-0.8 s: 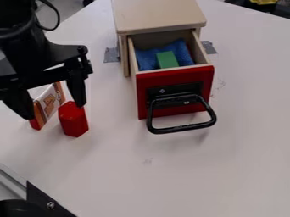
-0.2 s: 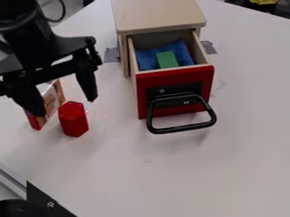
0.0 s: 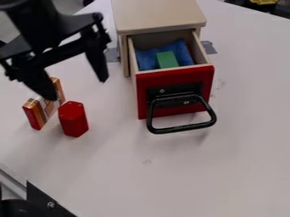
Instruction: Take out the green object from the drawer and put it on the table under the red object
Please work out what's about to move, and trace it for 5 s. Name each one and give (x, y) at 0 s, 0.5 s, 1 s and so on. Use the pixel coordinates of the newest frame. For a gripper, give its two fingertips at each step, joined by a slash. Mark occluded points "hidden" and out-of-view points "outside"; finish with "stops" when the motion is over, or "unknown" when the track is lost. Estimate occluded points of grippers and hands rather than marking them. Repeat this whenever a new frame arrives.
black robot gripper: (54, 100)/(104, 82) (109, 85)/(153, 65) (146, 75)/(184, 59) (165, 63)/(199, 47) (172, 55)/(205, 42) (160, 51)/(196, 44) (151, 54)/(187, 47) (148, 63)/(184, 55) (145, 72)/(180, 64) (150, 74)/(178, 68) (151, 74)/(175, 69)

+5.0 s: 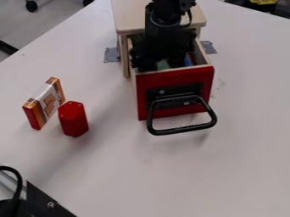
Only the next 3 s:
green block: (163, 64) (150, 48) (121, 69) (88, 126) (80, 143) (84, 132) (84, 131)
red hexagonal block: (73, 119) (73, 119) (73, 119) hidden hidden (75, 88) (75, 87)
black robot gripper: (151, 74)/(175, 69) (136, 60)/(165, 52) (104, 80)/(136, 74) (70, 133)/(102, 134) (63, 150)/(94, 153) (65, 144)/(104, 142) (59, 95)/(111, 87)

